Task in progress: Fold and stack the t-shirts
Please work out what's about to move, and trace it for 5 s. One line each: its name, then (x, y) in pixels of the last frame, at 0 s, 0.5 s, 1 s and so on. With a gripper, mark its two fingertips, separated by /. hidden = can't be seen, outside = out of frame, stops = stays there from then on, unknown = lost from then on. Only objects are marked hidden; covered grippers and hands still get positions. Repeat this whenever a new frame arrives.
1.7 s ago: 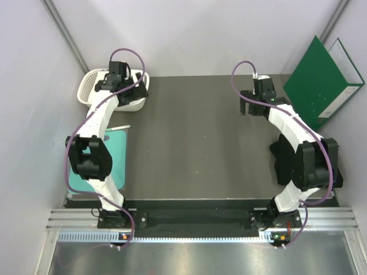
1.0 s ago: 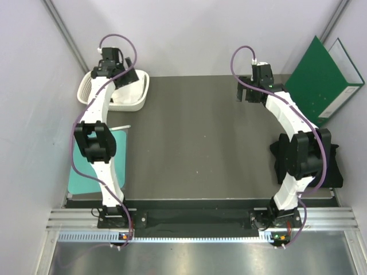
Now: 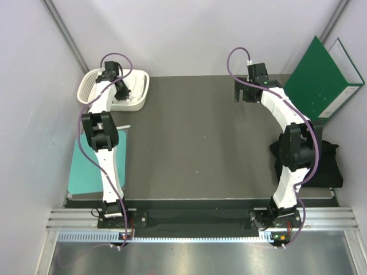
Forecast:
white t-shirt with daisy print: (119, 89) (119, 85) (166, 92) (196, 107) (192, 121) (184, 128) (181, 131) (180, 132) (183, 129) (189, 126) (192, 128)
robot's left gripper: (127, 98)/(127, 98) (121, 61)/(121, 61) (187, 46)/(187, 46) (190, 51)/(190, 51) (154, 130)/(154, 130) (144, 150)/(144, 150) (136, 160)/(136, 160) (137, 161)/(137, 161) (140, 147)/(140, 147) (128, 132)/(141, 124) (180, 113)/(196, 112)
robot's right gripper: (237, 100)/(256, 100) (237, 100)/(257, 101) (251, 96)/(270, 101) (252, 105)/(270, 111) (248, 105)/(266, 111) (208, 96)/(224, 99) (200, 101)/(210, 105) (196, 107)/(200, 109) (200, 110)/(200, 110) (242, 86)/(242, 86) (236, 107)/(236, 107)

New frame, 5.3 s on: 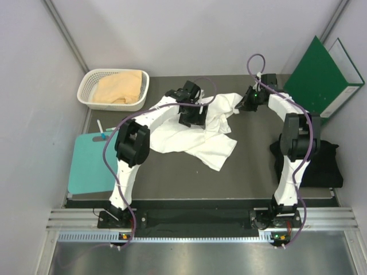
white t-shirt with daisy print: (192, 128) (192, 128) (191, 126) (190, 119) (199, 119) (204, 131) (204, 131) (204, 131) (204, 131) (205, 130) (205, 127)
robot's left gripper: (191, 127)/(204, 128) (191, 128)/(191, 128) (143, 98)/(143, 98) (131, 77)/(131, 77) (140, 67)/(140, 67) (169, 128)/(171, 127) (157, 128)/(173, 124) (155, 157)/(168, 149) (162, 156)/(169, 145) (168, 148)/(168, 148) (158, 116)/(158, 116)
robot's right gripper: (235, 108)/(235, 108) (235, 108)/(235, 108) (240, 104)/(240, 104) (251, 89)/(251, 89) (263, 77)/(263, 77) (251, 116)/(251, 116) (249, 118)/(249, 118) (246, 119)/(246, 119) (243, 119)/(243, 119) (243, 117)/(243, 117) (244, 108)/(244, 108)

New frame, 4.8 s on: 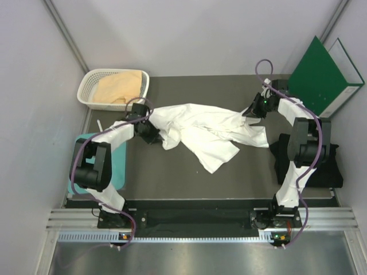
white t-shirt with daisy print: (205, 130) (203, 122) (203, 122) (205, 109) (201, 95) (213, 92) (208, 121) (199, 146) (199, 143) (199, 139) (199, 140)
robot's left gripper: (163, 140)/(163, 140) (149, 80)/(149, 80) (153, 94)/(153, 94) (139, 65)/(139, 65) (109, 30)/(109, 30) (78, 15)/(78, 15) (60, 6)/(60, 6) (147, 64)/(147, 64) (158, 80)/(158, 80) (158, 79)/(158, 79) (152, 84)/(152, 84)
robot's right gripper: (243, 115)/(243, 115) (247, 87)/(247, 87) (240, 103)/(240, 103) (256, 68)/(256, 68) (287, 62)/(287, 62) (349, 66)/(349, 66) (350, 75)/(350, 75) (275, 100)/(275, 100) (257, 102)/(257, 102) (254, 98)/(255, 98) (252, 112)/(252, 112)

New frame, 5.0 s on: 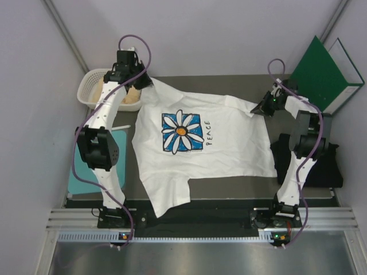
white t-shirt with daisy print: (199, 140) (199, 144) (199, 148) (199, 150) stops
robot's left gripper: (152, 84)/(152, 84) (149, 87)/(149, 87) (149, 108)/(149, 108) (150, 125)/(150, 125) (150, 150)/(153, 149) (138, 141)/(157, 135) (135, 131)/(152, 126) (143, 128)/(148, 126) (140, 123)/(144, 121) stops
robot's right gripper: (252, 112)/(252, 112) (260, 118)/(260, 118) (262, 121)/(263, 122) (257, 112)/(269, 122) (257, 112)/(270, 123) (258, 117)/(271, 126) (255, 115)/(268, 125) (253, 120)/(260, 125) (253, 123)/(263, 130) (256, 122)/(262, 127) (256, 125)/(258, 128)

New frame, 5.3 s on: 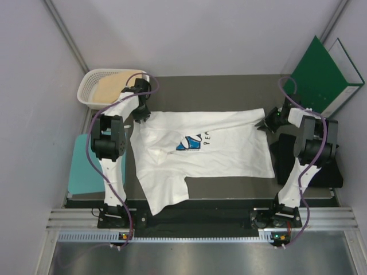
robot's right gripper: (256, 126)/(258, 128) (257, 124)/(258, 127) (260, 124)/(260, 124) (260, 122)/(266, 130) (260, 123)/(263, 128) (260, 121)/(262, 125) (261, 123)/(261, 123) (262, 121)/(262, 121) (265, 125)/(265, 126) (261, 127)/(271, 140) (261, 118)/(271, 130)

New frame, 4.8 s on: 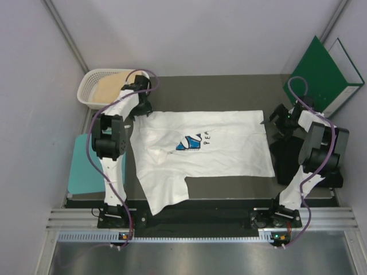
robot's left gripper: (134, 120)/(146, 116) (129, 123)/(145, 117) (132, 137)/(149, 132) (132, 138)/(149, 133) (134, 134)/(151, 129) (155, 139)/(174, 138) (158, 157)/(177, 154) (146, 184)/(162, 173) (146, 190)/(161, 177) (149, 187)/(167, 178) (152, 185)/(171, 187)
robot's right gripper: (262, 124)/(273, 136) (256, 116)/(268, 128) (248, 109)/(260, 119) (253, 112)/(253, 112) (254, 104)/(263, 111) (257, 118)/(272, 128) (255, 137)/(268, 151) (262, 143)/(272, 159) (258, 172)/(262, 183) (258, 163)/(261, 171) (259, 160)/(259, 160)

